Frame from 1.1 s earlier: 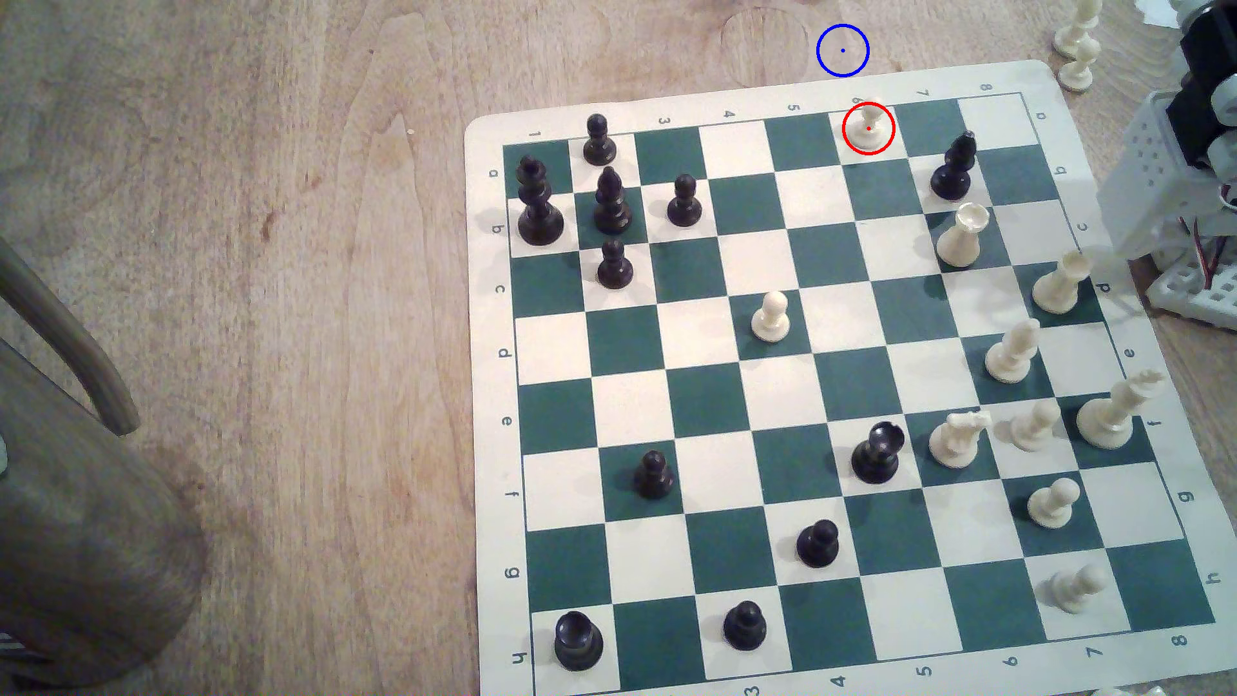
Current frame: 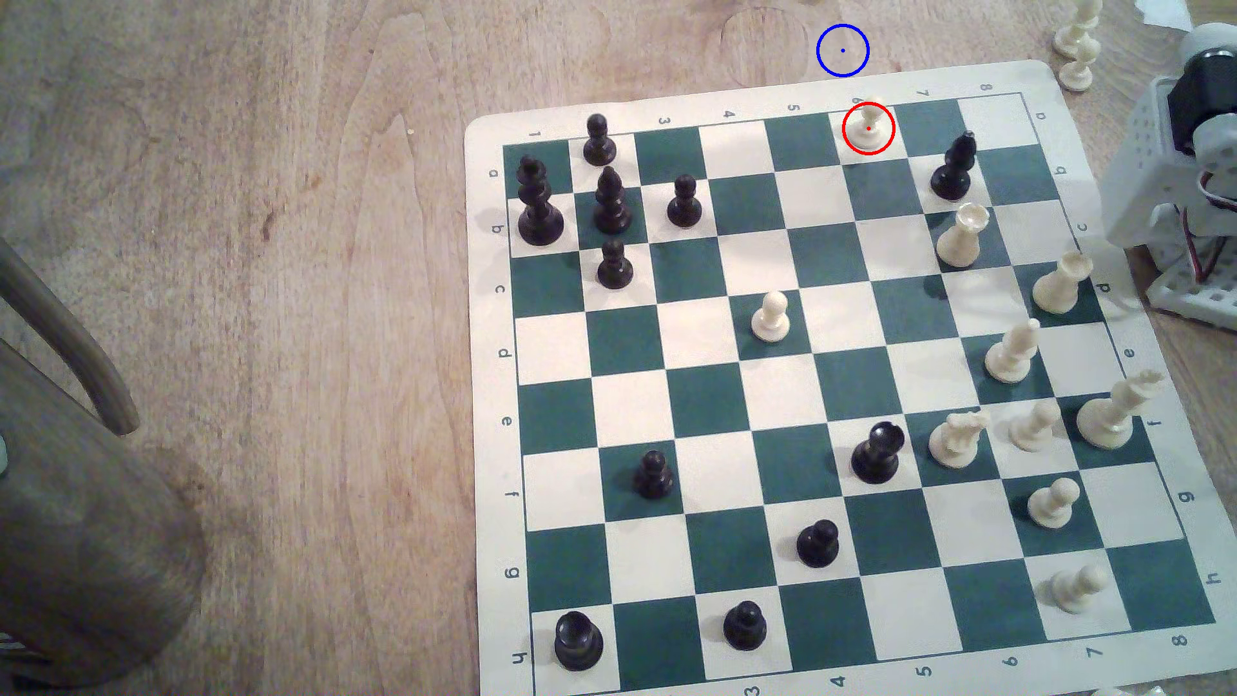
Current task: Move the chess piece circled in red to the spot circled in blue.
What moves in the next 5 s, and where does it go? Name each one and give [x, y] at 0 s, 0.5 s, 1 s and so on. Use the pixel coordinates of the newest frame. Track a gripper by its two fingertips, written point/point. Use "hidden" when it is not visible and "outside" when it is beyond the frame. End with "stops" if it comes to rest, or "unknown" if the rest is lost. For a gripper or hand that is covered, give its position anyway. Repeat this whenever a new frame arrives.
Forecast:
white pawn: [868, 128] [868, 128] [868, 128] [868, 128] [868, 128] [868, 128] [868, 128] [870, 127] [872, 126] [865, 100] [858, 74]
gripper: outside outside [908, 36]/[920, 7] [911, 102]/[922, 69] [895, 142]/[904, 111] [864, 145]/[874, 115] [852, 134]/[863, 106] [851, 134]/[858, 114] [850, 139]/[853, 130] [846, 84]/[850, 75] [851, 49]/[855, 40]

